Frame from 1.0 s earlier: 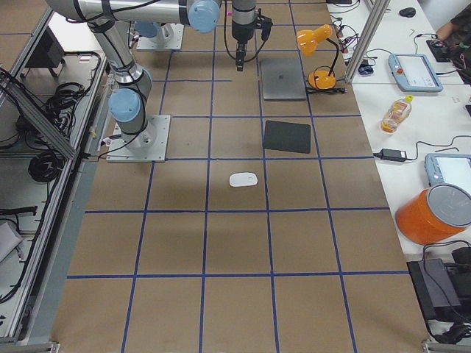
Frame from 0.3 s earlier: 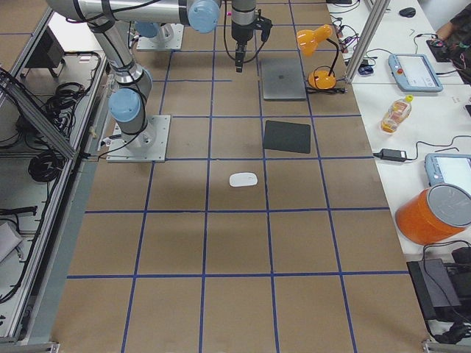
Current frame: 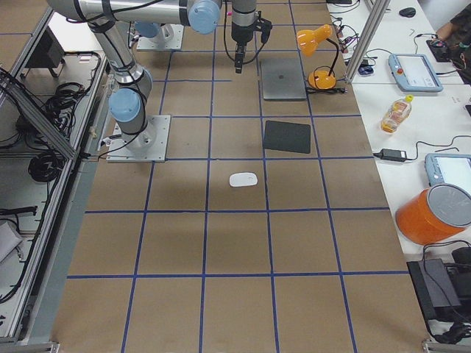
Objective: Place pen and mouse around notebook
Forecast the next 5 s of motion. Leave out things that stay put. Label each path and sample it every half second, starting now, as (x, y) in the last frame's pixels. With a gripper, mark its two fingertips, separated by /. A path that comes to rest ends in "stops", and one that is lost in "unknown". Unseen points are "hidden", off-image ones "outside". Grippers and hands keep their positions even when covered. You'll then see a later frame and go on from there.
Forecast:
white computer mouse: (243, 179) (243, 179) (243, 179) (243, 179) (243, 179) (243, 179) (243, 179) (243, 179) (243, 179) (244, 179) (254, 171)
pink pen: (237, 13) hidden hidden (237, 13) (237, 13) (237, 13) (237, 13) (240, 21) (243, 32) (244, 49) (243, 64)
left gripper: outside outside outside outside outside outside (236, 12)/(236, 15) (239, 20)/(240, 22) (243, 31)/(245, 33) (243, 47)/(247, 48) (241, 62)/(245, 63)
right gripper: (238, 74)/(238, 68) (236, 94)/(237, 87) (243, 121)/(244, 113) (255, 154)/(256, 144) (256, 169)/(257, 158) (253, 177)/(254, 166) (250, 186)/(250, 173) (249, 188)/(249, 175) (249, 188)/(249, 175) (250, 187)/(250, 174) (259, 178)/(259, 166)

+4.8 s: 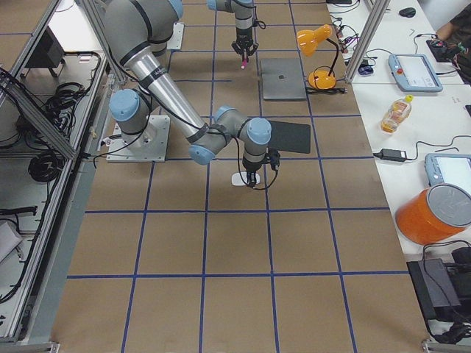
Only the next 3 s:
white computer mouse: (246, 179) (264, 161) (282, 144) (290, 135) stops
pink pen: (244, 60) (242, 69) (240, 77) hidden hidden hidden (240, 77)
left gripper: (242, 58)/(246, 59) (240, 67)/(244, 67) (238, 75)/(243, 75) (241, 63)/(255, 66) (247, 51)/(263, 56) outside outside
right gripper: (251, 186)/(251, 174) (269, 168)/(269, 156) (286, 151)/(286, 139) (295, 141)/(295, 130) (292, 130)/(292, 120) (283, 115)/(283, 105) (273, 99)/(275, 91)

